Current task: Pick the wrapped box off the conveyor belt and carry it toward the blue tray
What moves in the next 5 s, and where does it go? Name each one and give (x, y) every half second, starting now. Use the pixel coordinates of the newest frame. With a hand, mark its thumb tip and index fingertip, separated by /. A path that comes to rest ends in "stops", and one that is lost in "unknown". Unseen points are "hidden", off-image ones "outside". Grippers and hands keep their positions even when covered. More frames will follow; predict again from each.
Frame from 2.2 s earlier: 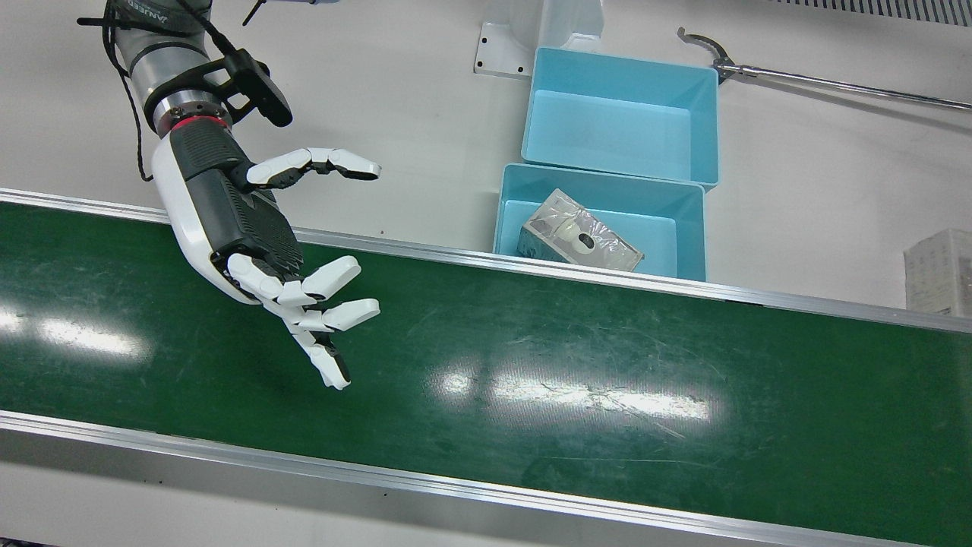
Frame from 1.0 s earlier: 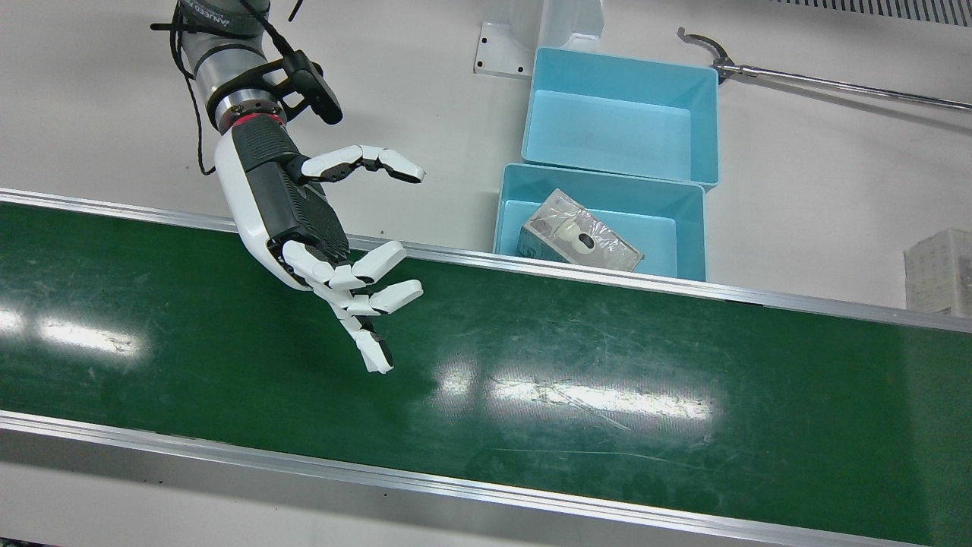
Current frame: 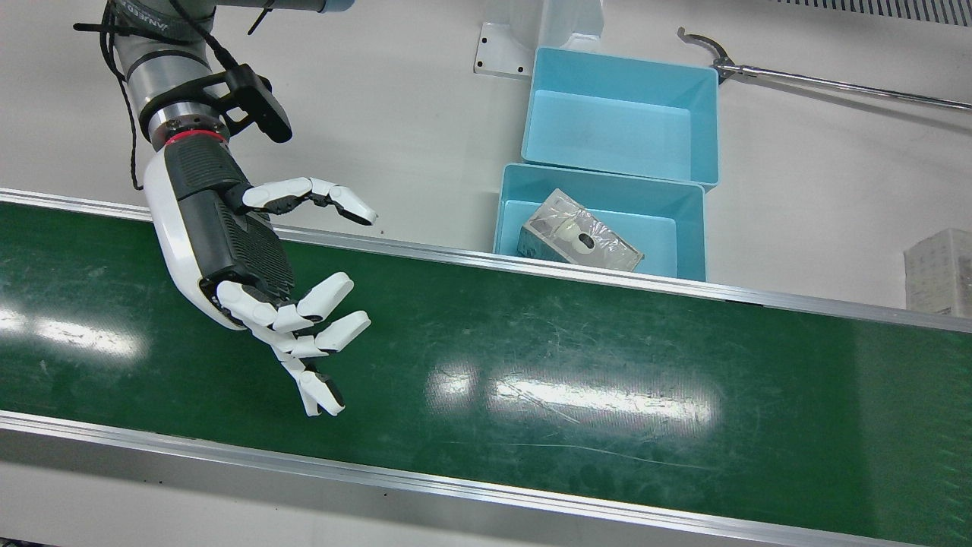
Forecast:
large plastic-wrapped box: hidden hidden hidden hidden hidden (970, 428) (964, 423) (958, 417) (944, 411) (920, 406) (889, 400)
five-fingered robot hand: (374, 219)/(349, 280) (331, 231)/(293, 278) (289, 243)/(237, 276) (246, 255)/(181, 273) (173, 234)/(107, 232) (100, 213)/(33, 191) (83, 208)/(21, 191) (66, 203)/(8, 191) (69, 203)/(12, 188) (100, 208)/(41, 178) (194, 222)/(135, 199)

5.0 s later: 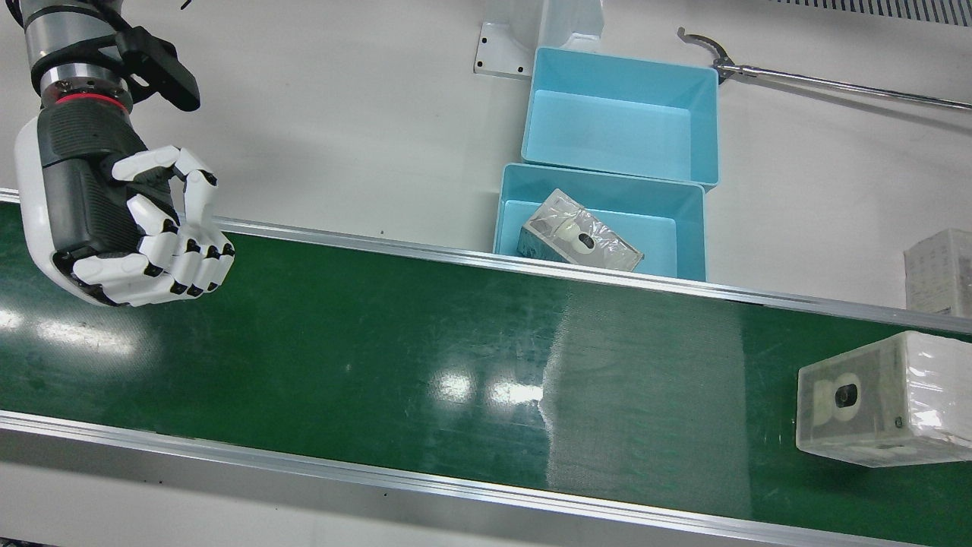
large plastic-wrapped box: (889, 400) (866, 396) (843, 392) (817, 388) (784, 383) (736, 376) (712, 372) (688, 369) (666, 366) (631, 361) (586, 355)
five-fingered robot hand: (194, 222)/(135, 199) (205, 225)/(148, 204) (216, 228)/(160, 209) (223, 231)/(171, 217) (229, 232)/(180, 223) (249, 236)/(196, 226) (295, 252)/(227, 269) (323, 244)/(267, 320) (340, 219)/(313, 378) (348, 214)/(329, 398) (352, 222)/(324, 392)

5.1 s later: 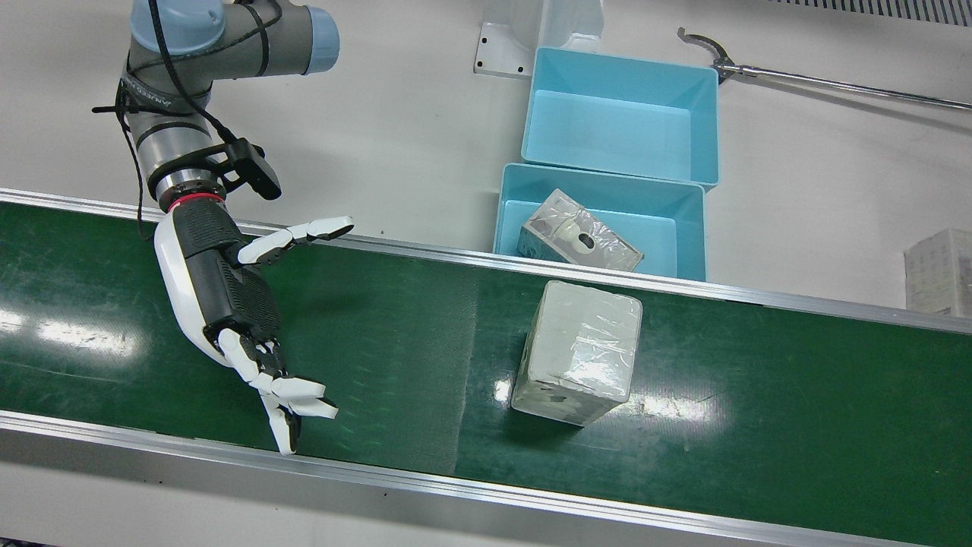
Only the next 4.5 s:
large plastic-wrapped box: (577, 354) (540, 349) (502, 343) (469, 339) (442, 334) (413, 330) (382, 327) (362, 309) (385, 236) (408, 162)
five-fingered robot hand: (352, 223)/(323, 391) (361, 232)/(334, 382) (370, 241)/(344, 374) (377, 247)/(352, 370) (383, 249)/(356, 373) (386, 252)/(357, 373) (386, 256)/(358, 371) (388, 247)/(361, 354) (398, 185)/(371, 277) (408, 122)/(382, 201)

